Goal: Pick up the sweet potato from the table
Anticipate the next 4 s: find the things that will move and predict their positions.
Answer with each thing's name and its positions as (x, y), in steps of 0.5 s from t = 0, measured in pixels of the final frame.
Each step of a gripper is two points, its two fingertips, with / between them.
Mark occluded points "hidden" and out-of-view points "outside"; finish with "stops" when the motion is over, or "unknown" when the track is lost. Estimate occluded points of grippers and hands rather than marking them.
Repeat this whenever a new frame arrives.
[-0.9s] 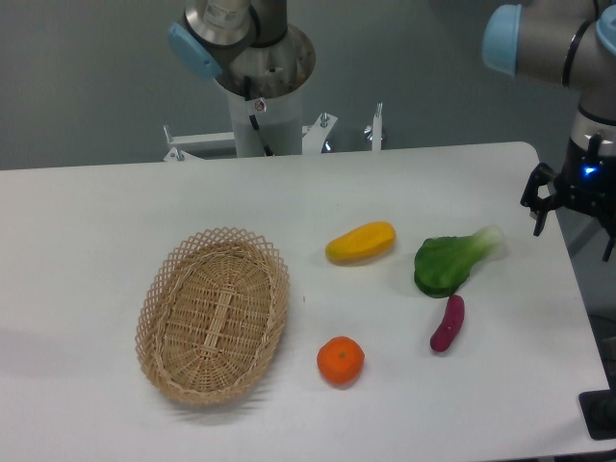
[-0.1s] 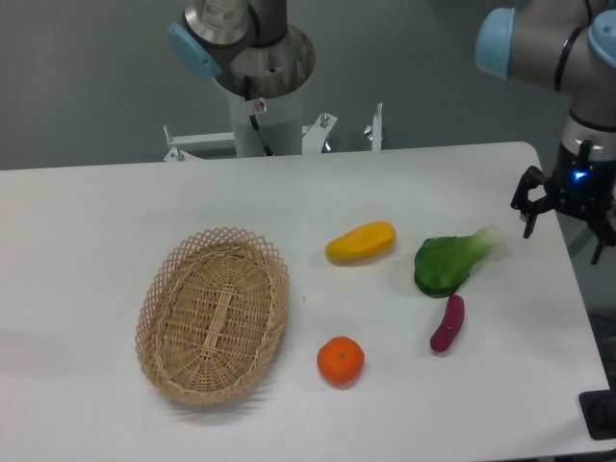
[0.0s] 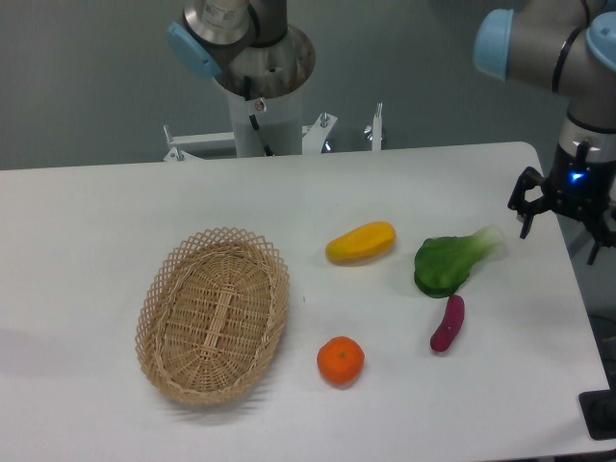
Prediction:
gripper: (592, 258)/(529, 235) (559, 275)/(498, 255) (514, 331)/(458, 312) (484, 343)/(436, 317) (470, 336)/(424, 310) (455, 333)/(438, 323) (459, 334)/(447, 327) (472, 338)/(458, 331) (443, 339)/(427, 333)

